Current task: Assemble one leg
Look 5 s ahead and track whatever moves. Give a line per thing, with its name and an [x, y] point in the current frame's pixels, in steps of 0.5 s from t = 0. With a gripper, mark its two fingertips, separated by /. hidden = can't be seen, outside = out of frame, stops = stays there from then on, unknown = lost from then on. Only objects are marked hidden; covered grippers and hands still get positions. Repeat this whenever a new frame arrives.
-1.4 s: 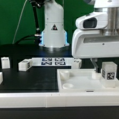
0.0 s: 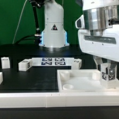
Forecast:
gripper: [103, 71]/[109, 74] [106, 71]/[108, 74] [103, 70]/[112, 77] [100, 70]/outside [99, 71]/outside [102, 72]/[117, 71] [104, 72]/[115, 72] [103, 71]/[113, 73] [108, 70]/[113, 73] [109, 70]/[111, 74] [104, 68]/[118, 75]

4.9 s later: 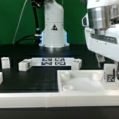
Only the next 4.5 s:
white table leg with markers: [111, 77] [111, 77] [111, 77] [110, 77] [109, 77] [107, 76] [100, 76] [98, 76] [96, 76] [95, 75]
white square tabletop: [89, 83] [89, 83] [89, 83] [88, 83] [88, 83] [86, 82] [80, 80] [79, 80] [78, 80] [77, 80]
gripper: [105, 68]/[116, 75] [100, 69]/outside [99, 70]/outside [98, 72]/outside [104, 71]/[115, 71] [102, 71]/[113, 72] [93, 70]/[103, 72] [86, 68]/[101, 73] [84, 68]/[103, 74] [84, 68]/[102, 74]

